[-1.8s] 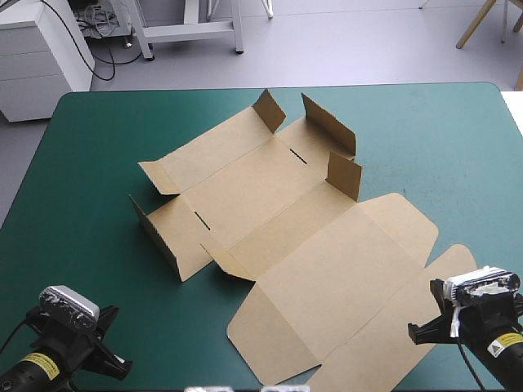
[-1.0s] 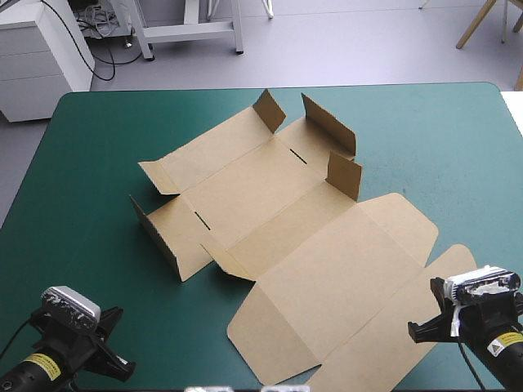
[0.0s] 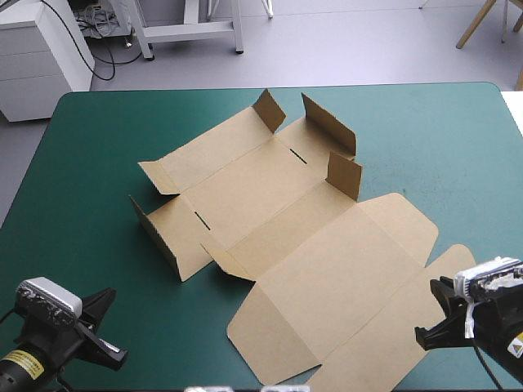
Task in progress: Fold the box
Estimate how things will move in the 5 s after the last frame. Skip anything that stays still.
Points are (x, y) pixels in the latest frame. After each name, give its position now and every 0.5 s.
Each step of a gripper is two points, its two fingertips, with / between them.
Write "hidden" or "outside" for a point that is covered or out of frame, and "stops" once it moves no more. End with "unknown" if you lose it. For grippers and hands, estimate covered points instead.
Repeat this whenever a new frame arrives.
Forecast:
brown cardboard box: (309, 247) (309, 247) (309, 247) (309, 247) (309, 247) (308, 245) (284, 232) (280, 240) (276, 248) (273, 254) (273, 254)
left gripper: (114, 290)/(110, 298) (111, 257)/(108, 265) (110, 249)/(106, 258) (110, 251)/(106, 259) stops
right gripper: (431, 282)/(443, 278) (413, 244)/(420, 238) (406, 187)/(398, 157) (379, 153)/(369, 125) (349, 178)/(347, 155) (342, 169)/(343, 165) (310, 154)/(312, 151) (293, 160)/(294, 152) (276, 165)/(275, 153) (270, 164)/(269, 147) (315, 138)/(316, 120)

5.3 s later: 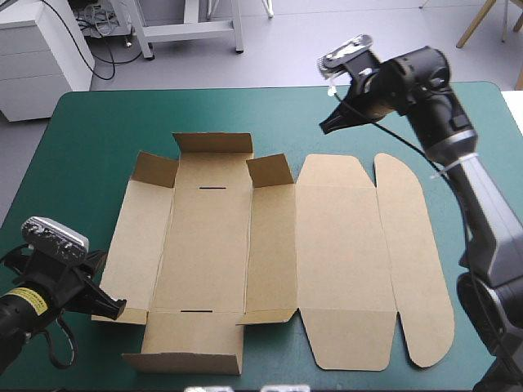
left gripper: (106, 252)/(102, 261) (111, 247)/(107, 257) (132, 222)/(129, 231) (106, 203)/(105, 212) (66, 193)/(63, 203) (69, 202)/(45, 222) (80, 218)/(40, 244) (114, 249)/(77, 270) (129, 265)/(103, 276) (118, 272)/(111, 275) (117, 271)/(113, 273)
right gripper: (347, 122)/(349, 107) (456, 174)/(450, 154) (447, 228)/(446, 209) (442, 250)/(443, 231) stops

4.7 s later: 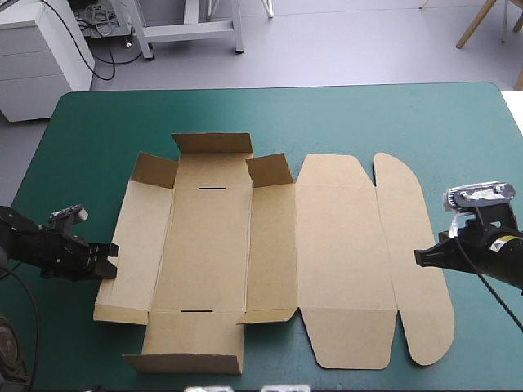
left gripper: (116, 273)/(113, 274) (117, 270)/(114, 272) (132, 237)/(102, 250) (96, 198)/(74, 209) (87, 209)/(67, 216) (111, 247)/(77, 258) (141, 265)/(106, 276) (150, 266)/(118, 275) (148, 267)/(124, 274) (144, 269)/(130, 273) (141, 270)/(136, 272)

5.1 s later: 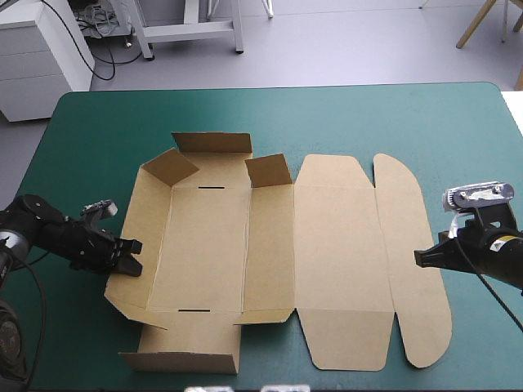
brown cardboard box: (275, 254) (282, 254) (289, 255) (293, 259) (290, 269) (287, 272) (286, 271) stops
left gripper: (141, 270)/(137, 272) (166, 232)/(164, 234) (191, 193)/(191, 196) (209, 170)/(209, 174) (214, 176)/(214, 180) (227, 176)/(226, 180) (234, 172)/(233, 177) stops
right gripper: (441, 253)/(441, 234) (445, 233)/(446, 217) (449, 212)/(451, 201) (450, 200)/(453, 192) (448, 203)/(452, 194) (450, 189)/(463, 182) (432, 133)/(436, 106) (397, 125)/(403, 96) (387, 167)/(391, 140) (387, 216)/(385, 190) (355, 211)/(367, 202)

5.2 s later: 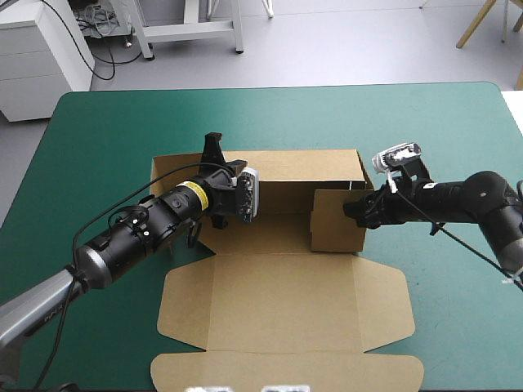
brown cardboard box: (282, 271) (282, 274) (283, 277) (284, 280) (287, 281) (287, 281) (287, 283) (287, 283) (288, 275) (294, 270) (302, 269)
left gripper: (235, 171)/(234, 176) (241, 168)/(239, 186) (247, 165)/(244, 197) (257, 178)/(254, 219) (267, 215)/(266, 262) (254, 220)/(252, 262) (217, 174)/(206, 195) (90, 135)/(81, 149) (51, 180)/(46, 192) (57, 208)/(52, 219) (60, 207)/(55, 218)
right gripper: (345, 209)/(362, 206) (345, 207)/(359, 204) (345, 205)/(355, 202) (345, 202)/(353, 199) (345, 200)/(353, 196) (346, 200)/(353, 197) (346, 202)/(353, 198) (346, 203)/(353, 199) (359, 192)/(366, 189) (367, 185)/(374, 182) (368, 181)/(374, 180)

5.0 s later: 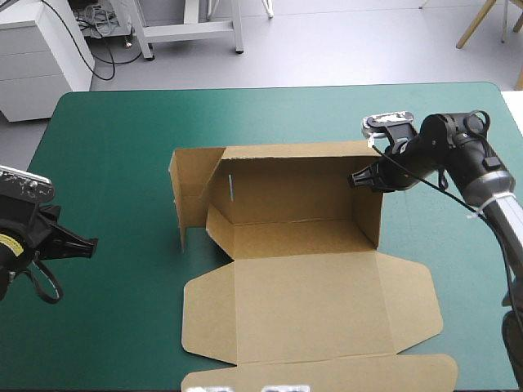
brown cardboard box: (302, 269) (310, 255) (310, 252) (310, 252) (310, 252) (310, 252) (328, 244) (365, 226) (383, 212) (379, 213) (357, 208)
left gripper: (60, 207)/(56, 218) (60, 208)/(56, 218) (60, 210)/(56, 220) (60, 210)/(56, 221) (61, 212)/(56, 222) (60, 216)/(56, 226) (60, 216)/(57, 226) (60, 212)/(57, 221) (60, 215)/(58, 220) (91, 207)/(89, 215) (148, 198)/(147, 204)
right gripper: (368, 181)/(374, 180) (346, 171)/(353, 169) (345, 152)/(357, 147) (363, 117)/(373, 141) (359, 130)/(370, 147) (347, 166)/(361, 161) (368, 158)/(375, 156) (413, 131)/(420, 129) (454, 118)/(460, 115) (452, 118)/(458, 115) (438, 113)/(445, 110)

